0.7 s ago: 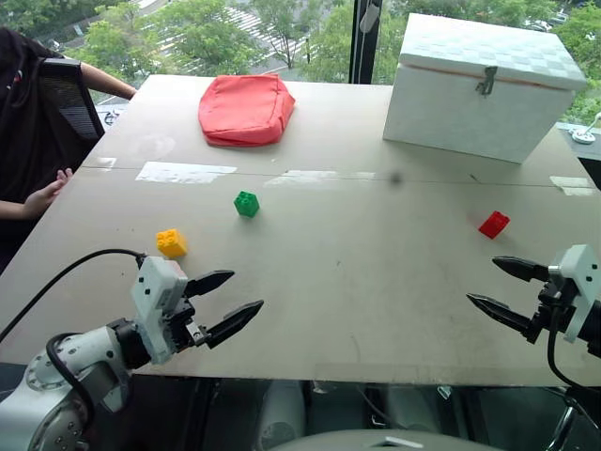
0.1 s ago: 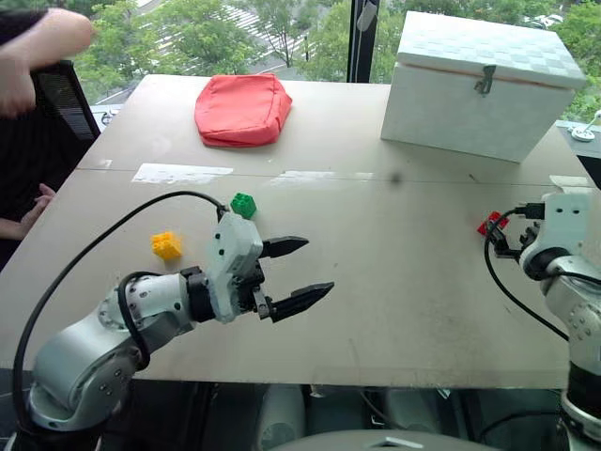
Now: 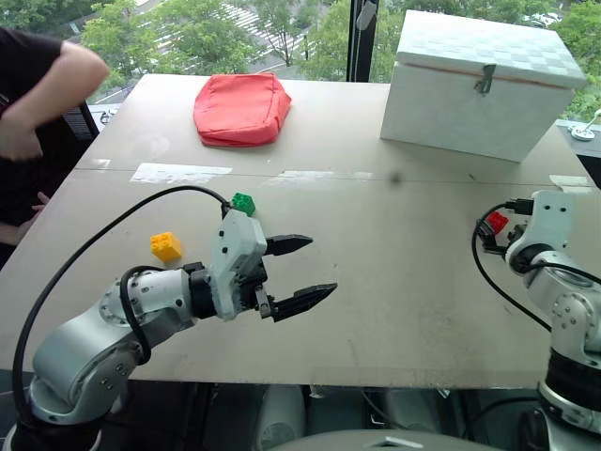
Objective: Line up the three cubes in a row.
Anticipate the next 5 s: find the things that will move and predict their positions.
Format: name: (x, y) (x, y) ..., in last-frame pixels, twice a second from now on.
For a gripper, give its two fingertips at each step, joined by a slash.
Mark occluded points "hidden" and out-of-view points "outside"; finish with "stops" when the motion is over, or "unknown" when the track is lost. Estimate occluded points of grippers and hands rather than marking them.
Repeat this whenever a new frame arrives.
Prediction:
red cube: (493, 225) (489, 223) (487, 220) (417, 221) (385, 235) stops
green cube: (243, 206) (240, 206) (239, 207) (239, 207) (239, 207) (241, 206) (243, 205) (246, 204) (251, 204) (258, 204) (298, 227)
left gripper: (314, 240)/(338, 285) (314, 240)/(339, 286) (309, 237)/(335, 281) (290, 260)/(314, 303) (277, 271)/(301, 316) (256, 256)/(285, 290) (232, 234)/(266, 256) (208, 213)/(247, 222) (231, 199)/(258, 207) (260, 196)/(271, 208) (302, 218)/(309, 236)
right gripper: (521, 218)/(482, 220) (510, 216)/(478, 215) (501, 212)/(477, 213) (415, 208)/(407, 227) (379, 220)/(379, 244) (380, 217)/(378, 248) (386, 209)/(380, 248) (392, 200)/(381, 249) (409, 211)/(393, 261) (424, 218)/(404, 267) (435, 236)/(417, 287)

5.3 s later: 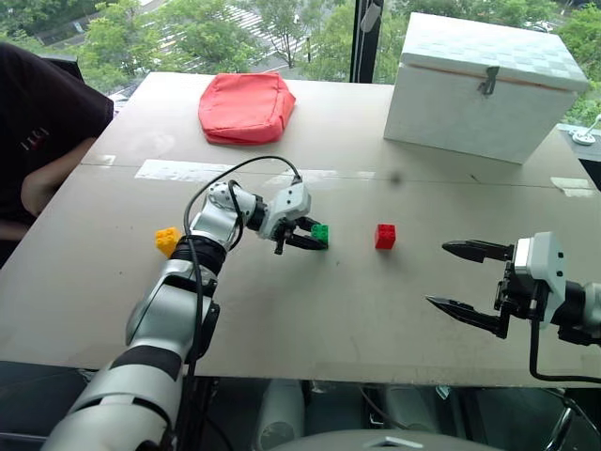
yellow cube: (170, 241) (170, 241) (164, 244) (164, 245) (172, 240) (171, 240) (237, 231) (274, 231) (288, 232) (284, 234) (278, 237)
left gripper: (322, 226)/(329, 246) (331, 221)/(335, 248) (311, 203)/(315, 234) (172, 204)/(207, 214) (146, 245)/(185, 237) (160, 236)/(184, 230) (236, 222)/(247, 234) (275, 220)/(281, 237) (290, 220)/(295, 239) (273, 219)/(280, 244) (246, 218)/(259, 249)
right gripper: (441, 245)/(425, 297) (443, 248)/(426, 298) (444, 247)/(425, 297) (408, 241)/(398, 296) (400, 241)/(395, 296) (402, 241)/(397, 296) (414, 243)/(404, 296) (423, 240)/(408, 290) (427, 238)/(407, 286) (442, 242)/(421, 288) (461, 245)/(439, 288)

